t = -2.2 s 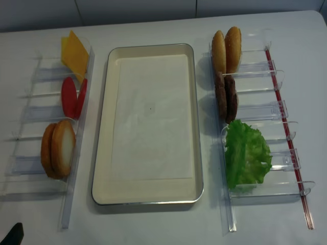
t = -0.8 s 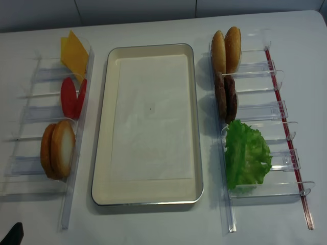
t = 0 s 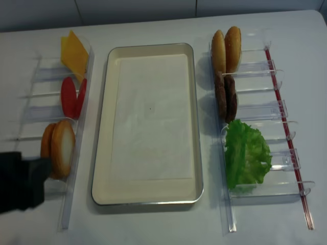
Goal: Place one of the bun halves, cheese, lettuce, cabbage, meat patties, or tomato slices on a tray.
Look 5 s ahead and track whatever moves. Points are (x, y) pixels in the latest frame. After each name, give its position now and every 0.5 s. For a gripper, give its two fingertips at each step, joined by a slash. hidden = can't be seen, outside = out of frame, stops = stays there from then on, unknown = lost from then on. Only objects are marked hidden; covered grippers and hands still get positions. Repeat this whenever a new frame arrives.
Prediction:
bun half with pale cut face: (63, 149) (63, 149) (63, 149) (63, 149) (63, 149) (63, 149) (63, 149) (61, 148) (59, 142) (66, 129) (93, 115)
black robot gripper: (42, 200)/(27, 204) (66, 129)/(46, 135) (69, 125)/(51, 129) (70, 126)/(52, 129) (72, 133)/(54, 134) (73, 138)/(54, 138) (71, 142)/(54, 141) (64, 140)/(52, 138) (60, 133)/(49, 133) (64, 121)/(53, 123) (89, 108)/(78, 111)

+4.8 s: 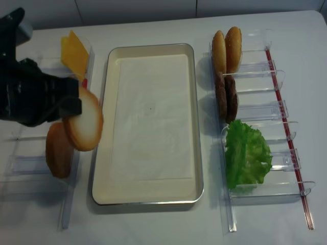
bun half with pale cut face: (82, 119) (115, 108) (143, 124) (153, 136) (155, 142) (153, 144) (152, 146) (151, 147) stops
black robot gripper: (79, 112)/(67, 114) (111, 99)/(99, 104) (138, 116)/(127, 120) (149, 129)/(139, 133) (151, 133)/(141, 137) (149, 135)/(139, 139) (148, 136)/(137, 141) (145, 135)/(130, 139) (141, 133)/(120, 135) (129, 128)/(104, 127) (104, 115)/(79, 110)

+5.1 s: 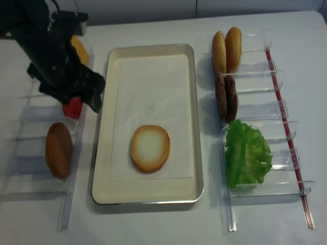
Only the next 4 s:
black robot gripper: (98, 112)/(73, 106) (73, 90)/(52, 90) (30, 127)/(13, 134) (21, 173)/(12, 177) (25, 210)/(21, 211) (29, 228)/(26, 228) (28, 228)/(25, 229) (24, 226)/(21, 226) (20, 223)/(17, 224)

